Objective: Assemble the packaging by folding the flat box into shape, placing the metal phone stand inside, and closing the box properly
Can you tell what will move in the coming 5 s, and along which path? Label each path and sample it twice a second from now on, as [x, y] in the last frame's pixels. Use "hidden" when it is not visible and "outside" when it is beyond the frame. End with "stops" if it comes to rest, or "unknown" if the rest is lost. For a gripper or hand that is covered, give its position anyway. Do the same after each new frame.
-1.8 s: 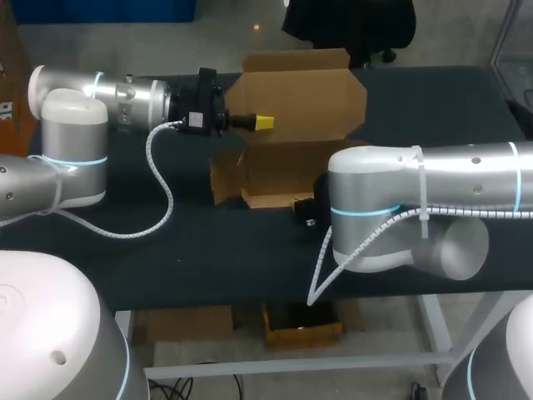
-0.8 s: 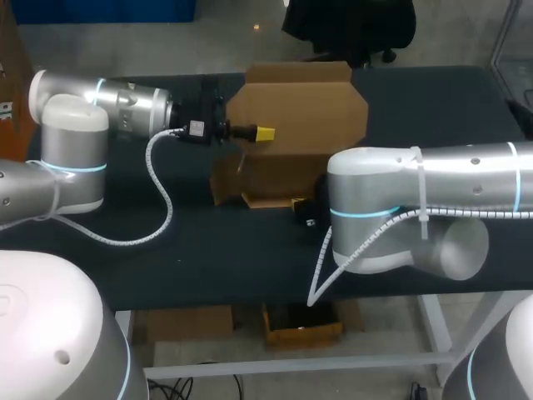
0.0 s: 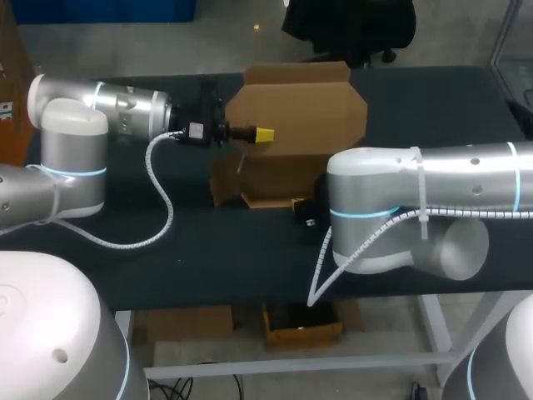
robot's right gripper: [299, 204] [300, 204] [305, 209] [333, 221] [350, 223] [368, 226] [385, 230] [403, 235] [404, 237] [397, 239] [393, 239]

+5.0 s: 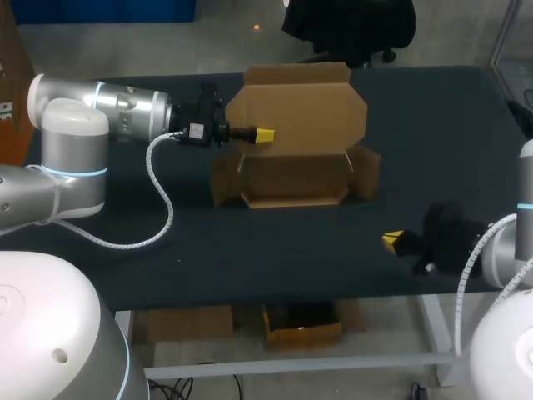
robot's right gripper: [393, 239] [389, 237] [388, 238] [388, 238] [388, 237] [388, 236] [400, 233] [412, 225] [412, 209] [395, 185] [379, 176]

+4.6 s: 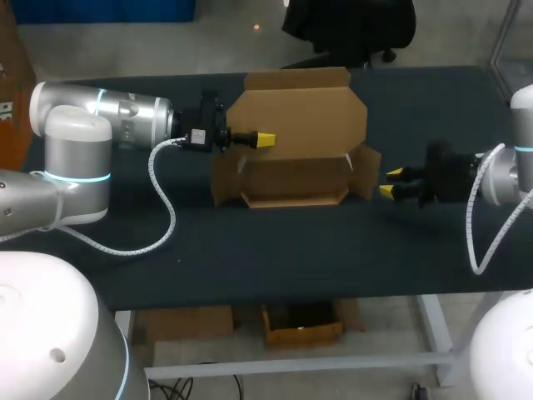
robot's right gripper: [391, 182] [377, 175] [372, 178] [368, 184] [362, 187] [353, 193] [344, 200] [351, 216] [366, 230] [380, 228] [396, 231]

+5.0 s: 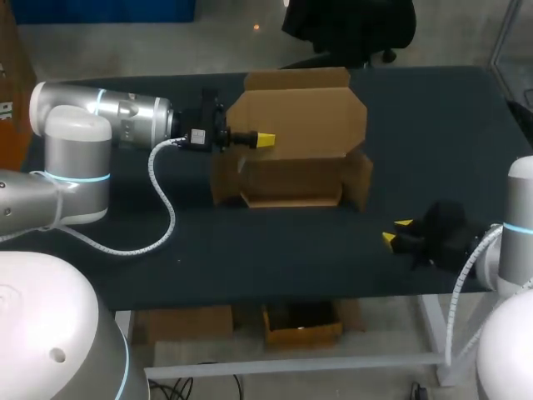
robot's right gripper: [396, 231] [415, 240] [420, 241] [417, 240] [418, 241] [418, 240] [412, 225] [396, 210] [384, 196] [371, 187] [361, 187]

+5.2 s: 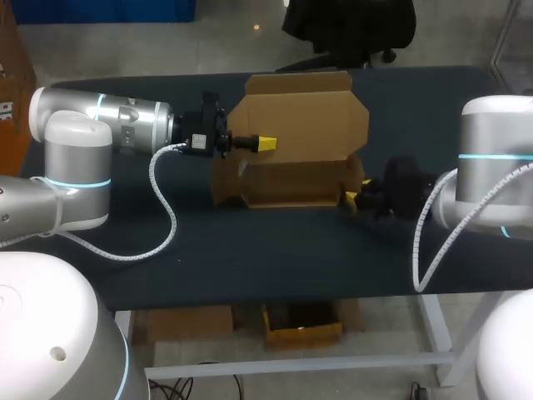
robot's right gripper: [358, 190] [353, 195] [345, 196] [348, 208] [360, 219] [375, 210] [372, 196] [361, 186] [353, 182] [347, 182] [346, 182]

